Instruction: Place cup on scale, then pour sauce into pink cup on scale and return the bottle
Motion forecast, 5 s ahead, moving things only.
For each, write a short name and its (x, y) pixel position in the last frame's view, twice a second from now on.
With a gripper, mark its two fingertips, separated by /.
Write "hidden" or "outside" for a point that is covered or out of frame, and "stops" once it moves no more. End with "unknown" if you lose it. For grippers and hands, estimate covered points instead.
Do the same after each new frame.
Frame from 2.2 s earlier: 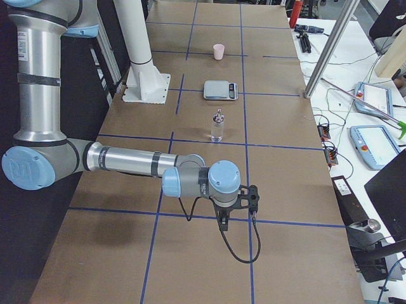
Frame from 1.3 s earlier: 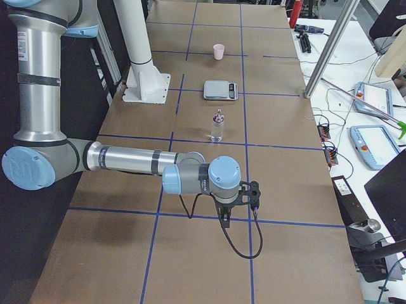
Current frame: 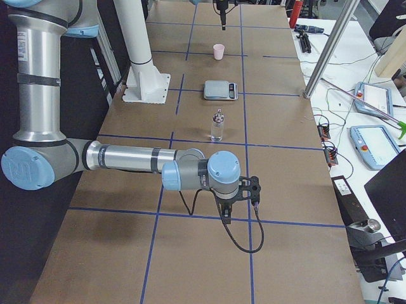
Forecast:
pink cup: (218, 52) (218, 52) (218, 52) (218, 52) (218, 51) (218, 47) (218, 44) (219, 57) (218, 69) (217, 79) (217, 81)
robot's left gripper: (224, 24)/(224, 30) (221, 35)/(222, 41) (218, 40)/(219, 46) (218, 42)/(219, 49) (219, 45)/(219, 50) (217, 46)/(217, 46) (217, 38)/(217, 38) (217, 50)/(217, 51) (216, 71)/(216, 71) (214, 77)/(214, 77) (215, 77)/(215, 78)
robot's right gripper: (227, 194)/(227, 217) (228, 194)/(228, 217) (228, 194)/(228, 217) (227, 194)/(227, 218) (227, 193)/(227, 217) (227, 193)/(227, 217) (228, 184)/(229, 207) (226, 179)/(228, 202) (227, 177)/(229, 199) stops

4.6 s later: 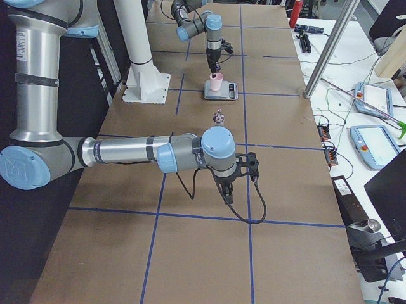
robot's left gripper: (214, 77)/(214, 77) (215, 77)/(215, 78) (215, 77)/(216, 78) (214, 70)/(219, 76) (215, 61)/(220, 67) (220, 39)/(222, 45) (234, 19)/(233, 26) (243, 3)/(240, 11) outside/(242, 5) stops
robot's right gripper: (227, 176)/(230, 198) (227, 176)/(229, 198) (227, 176)/(229, 199) (227, 175)/(229, 198) (219, 145)/(219, 166) (204, 108)/(201, 127) (200, 104)/(196, 121) (195, 111)/(192, 125) (200, 122)/(199, 136) (204, 123)/(204, 136) (207, 122)/(208, 134)

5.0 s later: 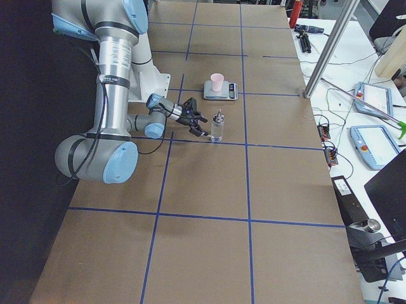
clear glass sauce bottle: (218, 127) (218, 127) (218, 127) (218, 127) (219, 126) (219, 124) (224, 114) (228, 100) (231, 88) (230, 84) (230, 80)
robot's left gripper: outside/(240, 3) outside/(240, 2) outside/(240, 2) outside/(241, 1) outside/(241, 1) outside/(241, 1) outside/(241, 1) outside outside outside outside
robot's right gripper: (207, 122)/(208, 135) (211, 124)/(212, 136) (215, 121)/(216, 133) (219, 121)/(220, 133) (222, 120)/(223, 131) (223, 120)/(224, 129) (227, 111)/(229, 119) (231, 92)/(233, 99) (235, 87)/(238, 89) (234, 83)/(238, 82) (234, 77)/(238, 74)

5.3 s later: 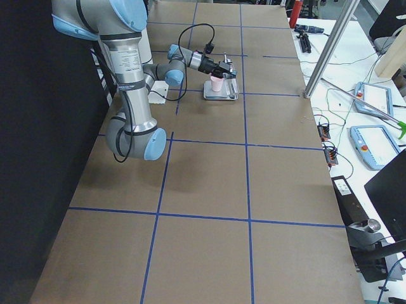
clear glass sauce bottle: (230, 78) (228, 82) (226, 85) (225, 88) (226, 88) (226, 88) (227, 86) (227, 84) stops
robot's right gripper: (233, 78)/(237, 74) (228, 82)/(231, 78) (227, 87)/(230, 82) (227, 89)/(230, 84) (229, 89)/(231, 82) (230, 88)/(232, 80) (231, 88)/(232, 78) (231, 88)/(232, 77) (232, 85)/(232, 74) stops

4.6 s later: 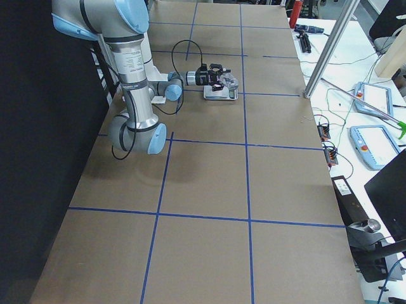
clear glass sauce bottle: (227, 80) (227, 83) (227, 85) (226, 83) (225, 78) (225, 74) (232, 92) (236, 109) (236, 122) (235, 128) (233, 129)
robot's right gripper: (232, 83)/(231, 72) (231, 84)/(231, 74) (231, 86)/(232, 77) (230, 85)/(232, 79) (229, 77)/(231, 74) (228, 72)/(231, 75) (235, 88)/(236, 95) (242, 107)/(241, 115) (242, 121)/(240, 130) (242, 126)/(239, 135) (240, 127)/(238, 136)

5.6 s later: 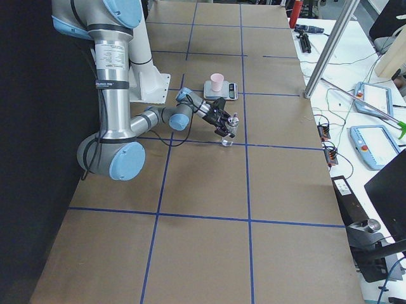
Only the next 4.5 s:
robot's right gripper: (236, 128)/(234, 137) (235, 127)/(233, 136) (233, 126)/(230, 139) (231, 124)/(228, 137) (220, 127)/(218, 139) (203, 123)/(200, 132) (197, 115)/(196, 123) (210, 109)/(212, 119) (226, 126)/(233, 142) (232, 165)/(242, 185)

